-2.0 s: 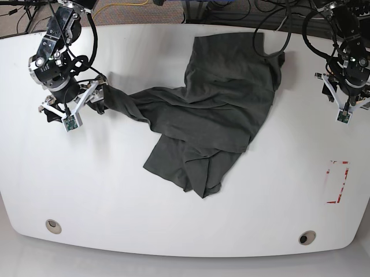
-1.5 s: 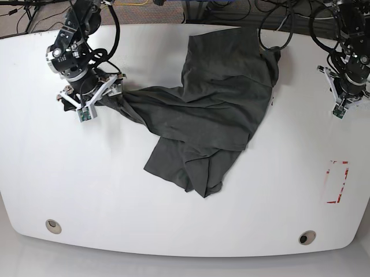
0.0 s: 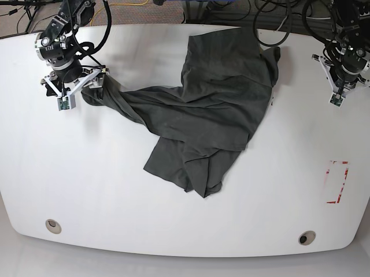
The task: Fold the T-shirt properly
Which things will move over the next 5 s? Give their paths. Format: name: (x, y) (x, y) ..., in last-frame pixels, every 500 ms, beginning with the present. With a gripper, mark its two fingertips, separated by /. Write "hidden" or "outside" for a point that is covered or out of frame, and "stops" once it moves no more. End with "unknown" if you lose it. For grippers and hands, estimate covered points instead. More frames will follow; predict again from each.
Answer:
robot's left gripper: (336, 90)/(335, 89) (339, 95)/(338, 95) (339, 100)/(338, 99) (339, 103)/(335, 101) (318, 105)/(306, 100) (283, 96)/(273, 89) (271, 86)/(261, 77) (273, 84)/(263, 76) (286, 84)/(275, 76) (282, 84)/(266, 70) (282, 82)/(264, 66)
robot's right gripper: (99, 100)/(74, 103) (104, 100)/(80, 102) (110, 101)/(88, 101) (110, 99)/(92, 99) (102, 100)/(101, 100) stops

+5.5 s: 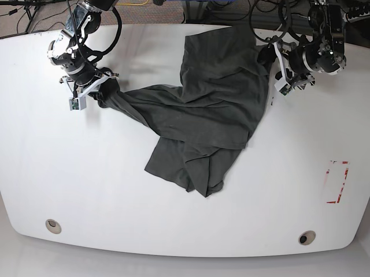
dark grey T-shirt: (207, 109) (208, 110) (213, 106) (221, 132) (216, 178) (226, 216) (206, 241) (195, 212) (188, 163) (181, 143) (180, 140)
robot's left gripper: (275, 76)/(258, 62) (267, 71)/(264, 68) (287, 82)/(285, 81) (305, 139)/(303, 137) (329, 212)/(326, 210) outside outside (330, 262)/(327, 261) (318, 158)/(315, 157) (330, 105)/(328, 104) (333, 104)/(329, 101)
robot's right gripper: (102, 100)/(101, 100) (102, 100)/(101, 100) (99, 107)/(97, 107) (89, 143)/(88, 143) (77, 198)/(76, 198) (64, 266)/(63, 267) outside (49, 223)/(48, 223) (71, 142)/(70, 142) (82, 97)/(81, 97) (86, 93)/(83, 93)

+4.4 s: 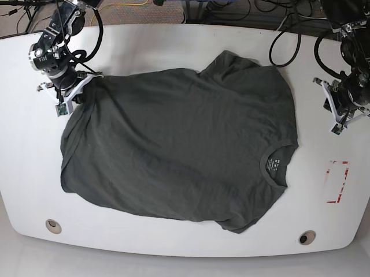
dark grey T-shirt: (182, 143) (180, 141) (180, 140) (180, 140) (180, 140) (180, 140) (180, 140) (181, 140) (190, 139) (199, 133) (204, 123)
robot's left gripper: (328, 109)/(326, 108) (333, 103)/(331, 102) (334, 108)/(319, 98) (316, 112)/(300, 103) (273, 109)/(259, 98) (253, 98)/(243, 89) (258, 94)/(248, 86) (267, 96)/(257, 88) (283, 97)/(273, 89) (302, 110)/(293, 103) (319, 127)/(310, 120)
robot's right gripper: (82, 102)/(81, 102) (84, 93)/(83, 93) (93, 91)/(63, 94) (100, 113)/(68, 118) (110, 130)/(81, 135) (102, 150)/(76, 151) (92, 160)/(70, 158) (90, 163)/(68, 160) (91, 154)/(81, 153) (95, 128)/(95, 128) (109, 93)/(109, 93)

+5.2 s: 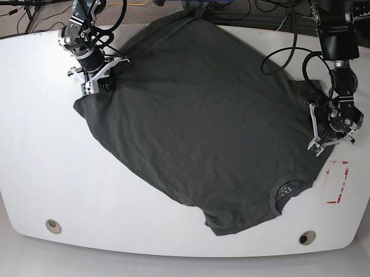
dark grey T-shirt: (206, 120) (206, 120) (206, 120) (206, 120) (206, 120) (205, 120) (200, 120) (180, 121) (168, 120) stops
robot's left gripper: (322, 133)/(313, 126) (327, 145)/(317, 138) (312, 130)/(302, 121) (326, 113)/(316, 105) (342, 110)/(331, 105) (341, 103)/(329, 97) (313, 98)/(302, 92) (294, 98)/(283, 91) (270, 96)/(259, 89) (271, 105)/(252, 98) (265, 115)/(242, 107)
robot's right gripper: (110, 88)/(110, 88) (112, 108)/(83, 114) (115, 157)/(89, 159) (136, 168)/(113, 171) (157, 167)/(134, 172) (168, 167)/(154, 171) (143, 171)/(142, 171) (104, 156)/(103, 156) (98, 143)/(97, 143) stops

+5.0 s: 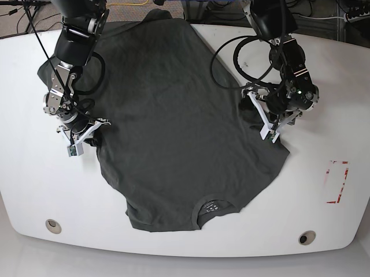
dark grey T-shirt: (168, 120) (165, 120) (166, 120) (179, 118) (203, 116) (210, 112) (213, 113) stops
robot's left gripper: (263, 116)/(240, 108) (244, 122)/(224, 117) (228, 121)/(227, 120) (268, 124)/(267, 124) (306, 139)/(305, 139) (304, 154)/(301, 152) (309, 155)/(299, 152) (314, 157)/(303, 152) (326, 151)/(315, 147) (329, 137)/(318, 133) (341, 116)/(330, 113)
robot's right gripper: (99, 144)/(98, 144) (99, 144)/(99, 144) (99, 144)/(99, 144) (108, 137)/(108, 137) (120, 124)/(119, 124) (127, 104)/(121, 106) (129, 139)/(97, 147) (135, 187)/(108, 189) (139, 193)/(115, 188) (164, 184)/(140, 183) (164, 180)/(153, 179)

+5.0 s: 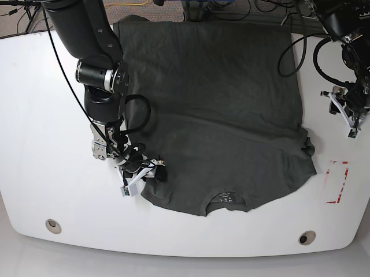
dark grey T-shirt: (213, 113) (213, 113) (213, 113) (213, 113) (212, 113) (203, 115) (186, 117) (177, 118) (174, 118) (172, 118) (169, 118)
robot's left gripper: (341, 116)/(330, 113) (314, 93)/(295, 87) (304, 80)/(285, 74) (285, 80)/(270, 73) (280, 79)/(278, 79) (294, 80)/(292, 79) (311, 126)/(309, 125) (313, 160)/(311, 158) (282, 112)/(266, 104) (264, 98)/(249, 92) (235, 94)/(221, 85)
robot's right gripper: (164, 180)/(153, 179) (164, 176)/(162, 176) (164, 176)/(162, 176) (164, 176)/(162, 176) (161, 176)/(159, 176) (146, 184)/(144, 184) (127, 206)/(125, 207) (127, 226)/(125, 227) (128, 212)/(126, 213) (129, 207)/(127, 208) (130, 207)/(128, 208)

